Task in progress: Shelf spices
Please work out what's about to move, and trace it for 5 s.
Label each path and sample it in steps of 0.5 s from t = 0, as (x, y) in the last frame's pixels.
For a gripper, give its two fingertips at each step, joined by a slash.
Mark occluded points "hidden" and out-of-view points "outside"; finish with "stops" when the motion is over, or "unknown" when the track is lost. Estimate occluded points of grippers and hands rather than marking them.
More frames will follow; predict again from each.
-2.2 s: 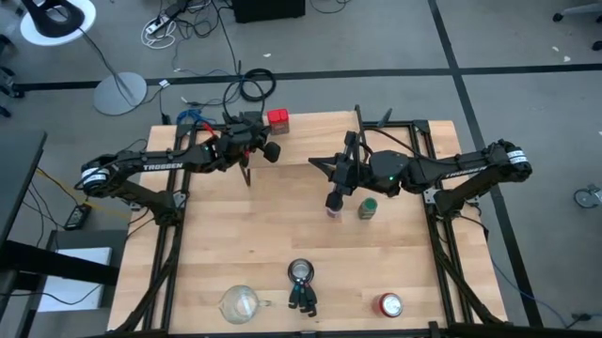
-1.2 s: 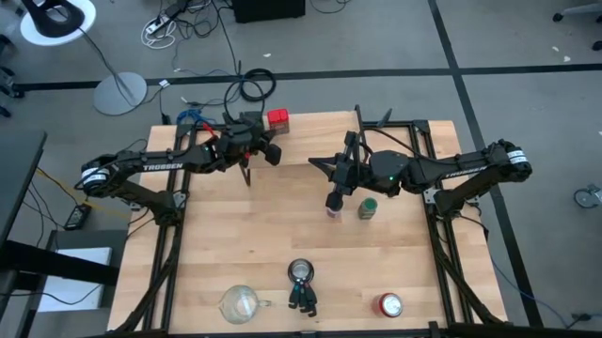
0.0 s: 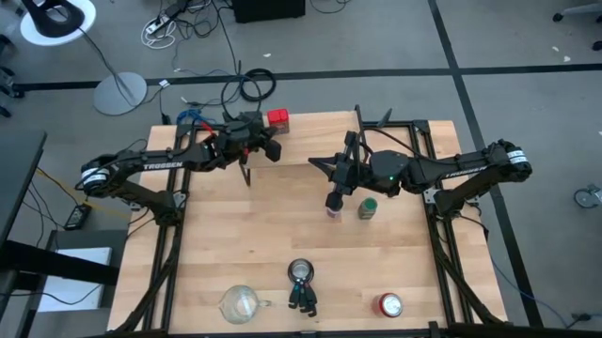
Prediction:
robot's left gripper: (277, 128)/(277, 128) (279, 130)/(279, 130) (276, 127)/(276, 127) (280, 126)/(280, 126) (286, 116)/(286, 116) (234, 136)/(234, 136) (249, 167)/(249, 167) (248, 169)/(248, 169) (252, 193)/(252, 193) (259, 204)/(259, 204) (256, 208)/(256, 208)
robot's right gripper: (310, 159)/(310, 159) (309, 159)/(309, 159) (309, 160)/(309, 160) (309, 160)/(309, 160) (307, 165)/(307, 165) (304, 165)/(304, 165) (303, 156)/(303, 156) (270, 171)/(270, 171) (291, 170)/(291, 170) (292, 183)/(292, 183) (289, 180)/(289, 180)

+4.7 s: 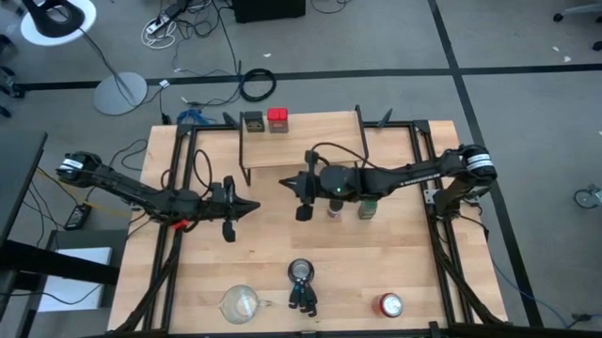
purple spice bottle with black cap: (335, 207) hidden hidden hidden hidden (335, 207) (334, 205) (328, 179) (321, 148) (314, 116) (310, 112)
robot's left gripper: (260, 205)/(260, 205) (247, 200)/(247, 200) (241, 196)/(241, 196) stops
robot's right gripper: (280, 181)/(280, 181) (296, 177)/(296, 177) (317, 201)/(317, 201) (319, 205)/(321, 191) (332, 218)/(335, 199) (332, 213)/(336, 194) (334, 210)/(338, 193) (332, 213)/(334, 201) (313, 201)/(314, 187) (314, 122)/(319, 109) (313, 100)/(319, 87)

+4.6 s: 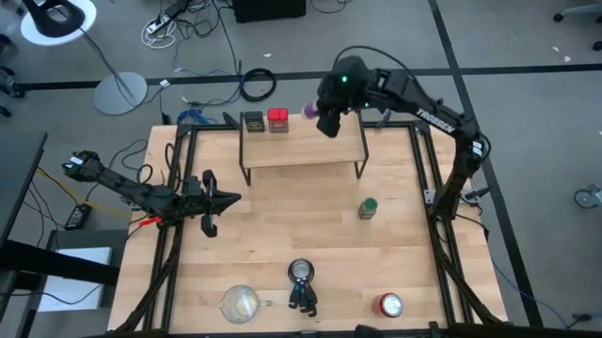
purple spice bottle with black cap: (312, 110) (310, 112) (307, 115) (306, 115) (306, 115) hidden (306, 113) hidden hidden hidden (305, 120)
robot's right gripper: (314, 114)/(319, 102) (311, 95)/(317, 82) (309, 114)/(314, 102) (303, 122)/(308, 111) (306, 123)/(311, 111) (306, 129)/(310, 114) (295, 122)/(300, 105) (302, 124)/(302, 121) (317, 136)/(317, 136) (316, 130)/(316, 130) (315, 126)/(315, 126)

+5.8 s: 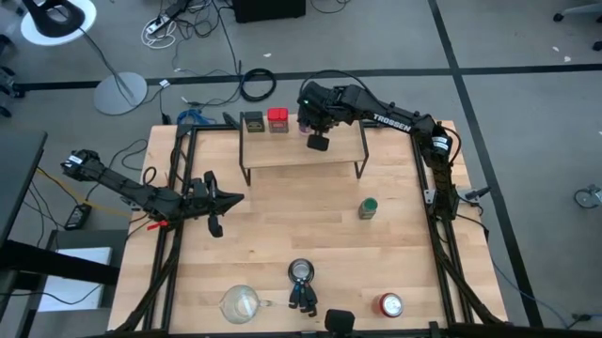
green-capped spice jar: (368, 208) (368, 208) (368, 208) (368, 208) (368, 208) (368, 208) (367, 208) (365, 209) (359, 209) (344, 182) (333, 146)
robot's right gripper: (314, 124)/(314, 124) (313, 121)/(313, 121) (338, 130)/(338, 130) (375, 141)/(376, 140) (375, 192)/(380, 182) (367, 211)/(373, 193) (370, 217)/(375, 200) (367, 217)/(371, 203) (364, 216)/(366, 206) (352, 193)/(354, 181) (341, 152)/(344, 139)

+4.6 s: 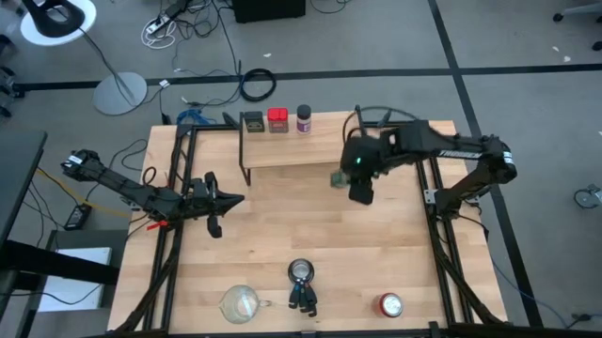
green-capped spice jar: (341, 176) (331, 138) (332, 127) (331, 122) (329, 125) (327, 128) (326, 128) (325, 125) hidden hidden hidden
robot's right gripper: (349, 184)/(351, 171) (338, 145)/(340, 132) (337, 126)/(341, 115) (334, 130)/(338, 119) (333, 131)/(336, 121) (331, 135)/(334, 121) (330, 132)/(332, 117) (324, 122)/(328, 107) (326, 131)/(326, 131) (326, 140)/(326, 140) (324, 138)/(324, 138)

